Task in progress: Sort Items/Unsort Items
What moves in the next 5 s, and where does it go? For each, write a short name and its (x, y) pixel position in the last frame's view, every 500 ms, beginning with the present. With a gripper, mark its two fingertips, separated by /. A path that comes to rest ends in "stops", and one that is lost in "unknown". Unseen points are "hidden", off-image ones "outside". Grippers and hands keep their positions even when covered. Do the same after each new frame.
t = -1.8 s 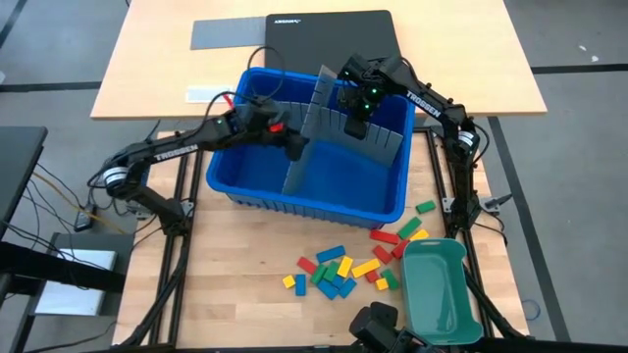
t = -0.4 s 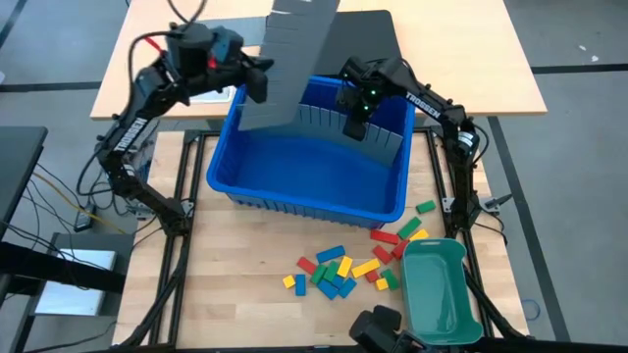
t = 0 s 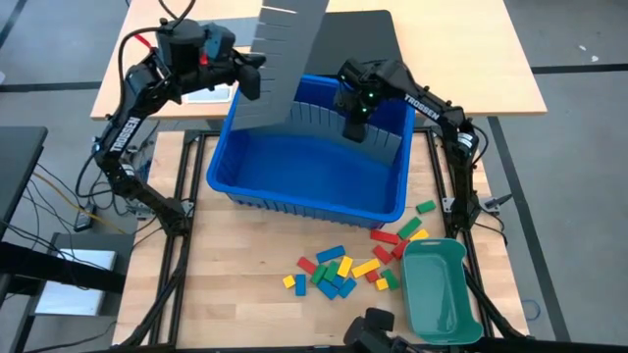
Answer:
short gray slotted divider: (281, 53) (281, 54) (286, 71) (286, 135) (278, 190) (265, 216) (267, 217) (273, 222) (277, 222) (279, 223) (277, 235)
green block: (319, 274) (319, 274) (319, 274) (319, 274) (319, 274) (319, 274) (319, 274) (319, 274) (319, 274) (318, 275) (316, 287)
green block: (331, 271) (331, 271) (331, 271) (331, 271) (331, 271) (331, 271) (331, 271) (331, 271) (331, 271) (330, 273) (328, 287)
blue block: (328, 288) (328, 288) (328, 288) (328, 288) (328, 288) (328, 288) (328, 288) (328, 288) (328, 288) (327, 290) (326, 305)
robot's left gripper: (264, 57)/(264, 57) (264, 57)/(264, 58) (265, 79)/(266, 79) (260, 133)/(260, 133) (247, 191)/(247, 191) (249, 208)/(249, 208) (267, 214)/(267, 214) (270, 218)/(270, 219) (267, 212)/(265, 219) (267, 180)/(266, 190) (273, 130)/(273, 133)
robot's right gripper: (346, 131)/(347, 128) (347, 144)/(347, 143) stops

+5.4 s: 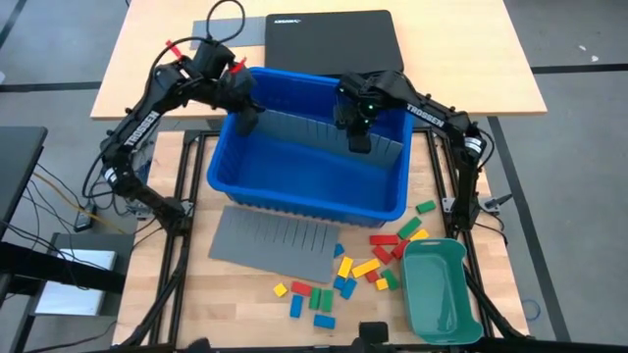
long gray slotted divider: (322, 135) (325, 127) (327, 125) (327, 126) (324, 131) (325, 128) (329, 118) (329, 114) (327, 116) (326, 119) (325, 122)
robot's left gripper: (263, 109)/(263, 109) (251, 98)/(251, 98) (247, 95)/(248, 96) (247, 95)/(248, 96) (246, 97)/(247, 98) (245, 99)/(245, 99) (244, 95)/(244, 95) (246, 85)/(246, 85) (243, 77)/(244, 78) (238, 81)/(242, 88) (240, 86)/(242, 91)
robot's right gripper: (347, 137)/(347, 137) (352, 129)/(352, 129) (357, 128)/(357, 128) (357, 126)/(357, 126) (351, 134)/(351, 134) (353, 128)/(353, 128) (361, 122)/(361, 122) (366, 127)/(366, 127) stops

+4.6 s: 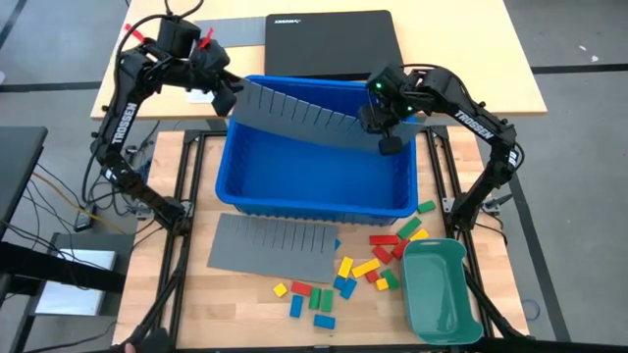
blue plastic bin: (319, 149) (319, 149) (319, 149) (319, 149) (319, 149) (319, 149) (322, 153) (325, 156) (328, 158) (331, 161) (334, 164)
short gray slotted divider: (274, 247) (274, 247) (274, 247) (274, 247) (274, 247) (274, 247) (275, 251) (276, 253) (278, 256) (280, 260) (283, 264)
long gray slotted divider: (326, 120) (325, 123) (326, 143) (326, 137) (326, 137) (326, 135) (329, 128) (333, 122) (337, 122) (338, 126) (339, 129)
blue block: (296, 306) (296, 306) (296, 306) (296, 306) (296, 306) (296, 306) (296, 307) (295, 309) (295, 313) (294, 318) (292, 323)
red block: (301, 288) (301, 288) (301, 288) (301, 288) (301, 288) (301, 288) (301, 290) (301, 293) (301, 297) (301, 302) (300, 307)
green block: (315, 298) (315, 298) (315, 298) (315, 298) (315, 298) (315, 298) (315, 302) (315, 304) (315, 307) (314, 312) (314, 318)
green block: (327, 300) (327, 300) (327, 300) (327, 300) (327, 300) (327, 300) (327, 304) (327, 305) (327, 309) (327, 315) (327, 321)
blue block: (325, 322) (325, 322) (325, 322) (325, 322) (325, 322) (325, 322) (325, 322) (325, 322) (324, 325) (322, 331) (321, 337)
robot's left gripper: (239, 80)/(243, 88) (239, 87)/(241, 90) (233, 71)/(234, 74) (243, 85)/(245, 89) (253, 108)/(256, 118) (262, 117)/(265, 129) (261, 118)/(261, 119) (262, 116)/(262, 116) (261, 116)/(261, 116) (265, 122)/(265, 122) (262, 125)/(262, 126)
robot's right gripper: (366, 129)/(366, 129) (366, 129)/(366, 129) (369, 131)/(369, 131) (370, 129)/(370, 129) (370, 129)/(370, 129) (369, 128)/(369, 128) (370, 126)/(370, 126) (371, 113)/(371, 113) (372, 118)/(372, 118) (375, 116)/(375, 116) (370, 124)/(370, 124)

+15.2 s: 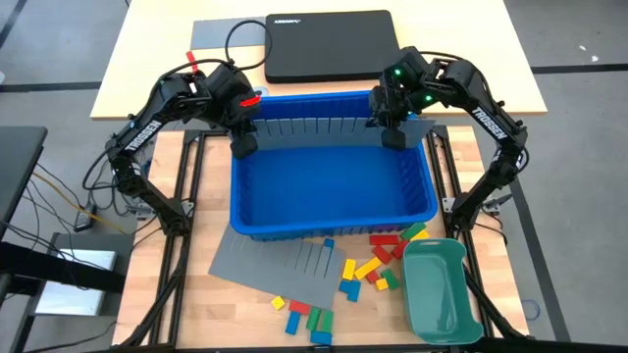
long gray slotted divider: (335, 132) (334, 131) (335, 133) (335, 132) (335, 132) (335, 133) (333, 135) (333, 136) (333, 140) (333, 146) (333, 147)
robot's left gripper: (254, 128)/(254, 128) (254, 128)/(254, 128) (254, 128)/(254, 129) (254, 128)/(254, 128) (254, 128)/(254, 128) (254, 129)/(254, 129) (254, 129)/(254, 129) (255, 132)/(255, 133) (256, 133)/(256, 134) (259, 150)/(259, 150) (260, 158)/(260, 158)
robot's right gripper: (368, 124)/(368, 124) (366, 123)/(366, 123) (367, 125)/(367, 125) (367, 124)/(367, 124) (367, 124)/(367, 124) (367, 126)/(367, 126) (366, 128)/(366, 128) (366, 128)/(366, 128) (367, 134)/(367, 134) (363, 134)/(363, 134) (359, 144)/(359, 144)

